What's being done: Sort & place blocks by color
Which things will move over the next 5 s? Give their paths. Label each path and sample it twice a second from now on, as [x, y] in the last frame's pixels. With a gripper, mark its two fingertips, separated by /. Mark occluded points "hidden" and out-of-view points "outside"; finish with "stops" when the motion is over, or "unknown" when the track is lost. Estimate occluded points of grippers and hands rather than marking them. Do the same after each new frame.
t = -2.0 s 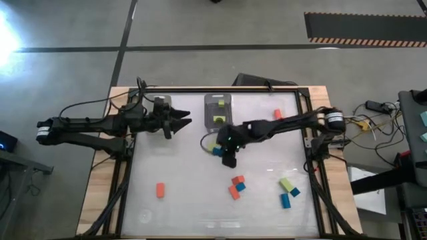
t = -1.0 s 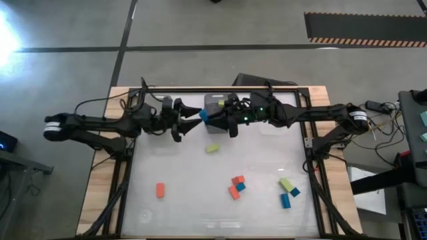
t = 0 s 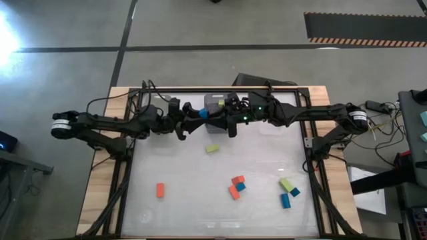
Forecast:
blue rectangular block: [204, 113] [204, 114] [200, 113] [180, 114] [160, 110] [160, 113] stops
robot's left gripper: [209, 113]/[208, 118] [208, 114]/[208, 117] [208, 113]/[208, 115] [173, 114]/[177, 114] [157, 106]/[162, 105] [156, 109]/[162, 109] [157, 105]/[163, 104] [163, 92]/[168, 92] [162, 84]/[166, 84] stops
robot's right gripper: [206, 120]/[206, 118] [207, 123]/[207, 120] [212, 126]/[214, 120] [226, 123]/[230, 118] [226, 122]/[230, 118] [226, 123]/[230, 118] [226, 132]/[231, 130] [254, 165]/[262, 162] [280, 183]/[287, 178] stops

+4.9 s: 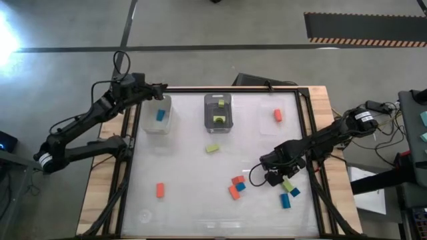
green rectangular block: [286, 185] [287, 185] [262, 165] hidden hidden hidden [215, 109] hidden [215, 109] stops
robot's left gripper: [163, 84]/[167, 85] [163, 84]/[167, 85] [163, 85]/[167, 85] [163, 82]/[167, 81] [163, 81]/[166, 80] [162, 81]/[166, 80] [162, 81]/[166, 80] [165, 83]/[168, 82] [177, 100]/[179, 101] [174, 159]/[177, 160] [155, 192]/[162, 193]
robot's right gripper: [281, 184]/[288, 179] [282, 182]/[285, 180] [256, 160]/[260, 158] [225, 113]/[228, 112] [212, 97]/[216, 95] [211, 96]/[215, 94] [210, 97]/[216, 94] [212, 101]/[217, 98] [221, 107]/[225, 103] [230, 113]/[233, 109] [227, 113]/[230, 110]

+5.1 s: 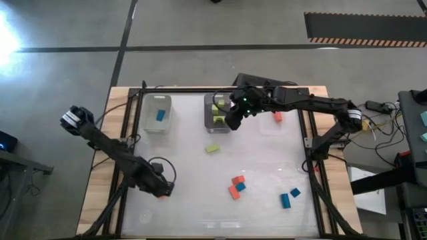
red rectangular block: [160, 190] hidden hidden hidden hidden hidden [184, 129] [197, 125] [205, 125] [209, 125] hidden
robot's left gripper: [155, 192]/[162, 193] [157, 188]/[163, 189] [157, 188]/[164, 190] [158, 189]/[164, 190] [160, 189]/[162, 190] [177, 154]/[178, 155] [180, 121]/[180, 123] [199, 122]/[199, 124] [205, 124]/[206, 126] [203, 119]/[204, 125] [200, 117]/[201, 123]
robot's right gripper: [227, 114]/[230, 111] [226, 114]/[229, 111] [226, 115]/[229, 111] [226, 114]/[229, 111] [227, 114]/[229, 111] [213, 127]/[214, 123] [204, 131]/[204, 124] [203, 132]/[202, 125] [203, 131]/[203, 129] [209, 130]/[209, 128] [268, 113]/[270, 112]

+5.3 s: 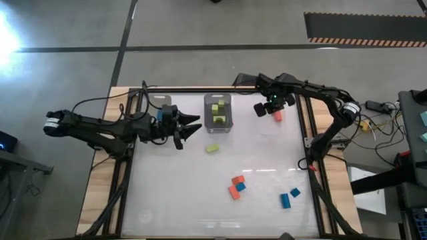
robot's left gripper: [200, 117]/[202, 124] [199, 126]/[201, 132] [202, 140]/[205, 147] [209, 147]/[211, 155] [211, 144]/[213, 152] [210, 147]/[212, 153] [210, 151]/[211, 152] [214, 143]/[214, 143] [206, 131]/[206, 131] [199, 123]/[199, 123] [176, 107]/[176, 107]
robot's right gripper: [270, 113]/[272, 112] [269, 114]/[273, 112] [262, 104]/[265, 103] [257, 104]/[261, 103] [255, 108]/[259, 107] [255, 109]/[258, 108] [254, 111]/[257, 109] [240, 116]/[242, 114] [221, 116]/[223, 113] [223, 140]/[224, 139] [216, 150]/[221, 149]

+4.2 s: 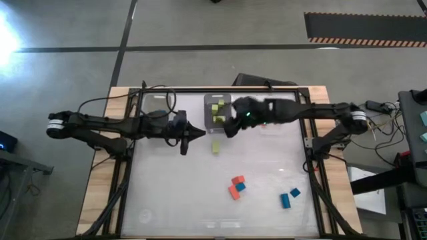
green rectangular block: [216, 147] [216, 147] [216, 147] [216, 147] [216, 148] [216, 139] [217, 128] [218, 117] [216, 126] stops
robot's left gripper: [205, 132]/[205, 132] [188, 114]/[188, 114] [170, 105]/[170, 105] [169, 104]/[169, 104] [171, 105]/[171, 105] [171, 103]/[171, 103] [173, 99]/[173, 99] [175, 96]/[175, 96] [182, 100]/[182, 100] [186, 102]/[186, 102] [183, 100]/[183, 100]
robot's right gripper: [224, 127]/[227, 125] [223, 145]/[224, 144] [215, 150]/[222, 148] [212, 152]/[221, 148] [214, 152]/[218, 150] [214, 139]/[218, 137] [217, 112]/[221, 111] [217, 112]/[223, 110] [221, 119]/[227, 116] [233, 145]/[237, 138] [245, 168]/[245, 159]

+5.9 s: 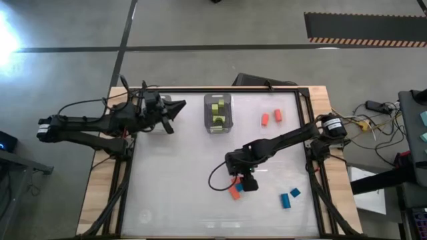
red notched block: [238, 180] [238, 180] [238, 179] hidden hidden [264, 110] [271, 112] [269, 113] stops
robot's left gripper: [186, 102]/[186, 102] [186, 102]/[186, 102] [186, 102]/[186, 102] [186, 101]/[186, 101] [186, 101]/[186, 101] [186, 101]/[186, 101] [183, 97]/[183, 97] [183, 96]/[183, 96] [185, 100]/[185, 100] [210, 130]/[210, 130] [221, 175]/[221, 175]
robot's right gripper: [241, 182]/[239, 174] [240, 183]/[238, 175] [237, 182]/[236, 175] [238, 181]/[237, 176] [239, 153]/[241, 150] [255, 112]/[259, 111] [270, 110]/[274, 110] [268, 104]/[274, 104] [255, 116]/[260, 115] [259, 139]/[262, 135] [261, 137]/[263, 133]

